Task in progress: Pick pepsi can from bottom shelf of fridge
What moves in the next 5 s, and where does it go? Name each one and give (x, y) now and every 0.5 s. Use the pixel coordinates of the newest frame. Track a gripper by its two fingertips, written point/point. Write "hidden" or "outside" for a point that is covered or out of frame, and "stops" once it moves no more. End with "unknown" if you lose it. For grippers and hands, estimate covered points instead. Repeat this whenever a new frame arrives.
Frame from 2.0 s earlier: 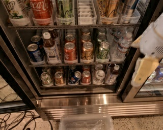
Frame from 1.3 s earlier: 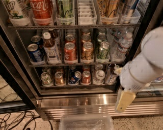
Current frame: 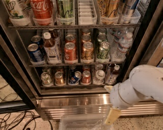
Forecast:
robot gripper with yellow fingers: (104, 87)/(105, 124) (99, 83)/(98, 118) (96, 84)/(93, 117) (94, 86)/(88, 118) (92, 83)/(82, 112) (90, 81)/(79, 108) (90, 83)/(78, 109) (90, 83)/(73, 106) (89, 84)/(69, 104) (87, 85)/(66, 104) (86, 86)/(64, 103)

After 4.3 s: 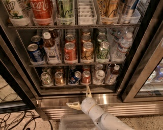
robot gripper with yellow fingers: (87, 85)/(66, 104) (86, 86)/(65, 103) (85, 85)/(63, 103) (83, 83)/(62, 99) (81, 82)/(63, 95) (80, 81)/(64, 91) (80, 79)/(65, 88) (81, 79)/(66, 87) (79, 76)/(65, 86) (78, 74)/(62, 83) (78, 73)/(62, 82)

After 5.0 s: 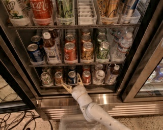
robot gripper with yellow fingers: (78, 73)/(62, 82) (77, 73)/(62, 81) (78, 74)/(63, 81) (78, 74)/(64, 80) (78, 74)/(65, 80) (78, 74)/(67, 79) (78, 75)/(67, 79) (78, 75)/(67, 80) (78, 75)/(67, 80) (77, 73)/(66, 79) (75, 71)/(64, 78)

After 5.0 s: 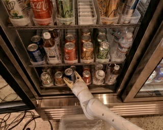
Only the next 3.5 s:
blue Pepsi can: (70, 75) (73, 80) (77, 86) (79, 89) (78, 90) (76, 92) (75, 97) (74, 99)
blue Pepsi can: (73, 72) (73, 74) (73, 76) stops
robot gripper with yellow fingers: (75, 71)/(64, 78) (78, 75)/(67, 83) (81, 80)/(71, 89) (83, 83)/(73, 93) (81, 83)/(72, 94) (79, 86)/(70, 97) (77, 91)/(69, 103) (76, 93)/(68, 105)

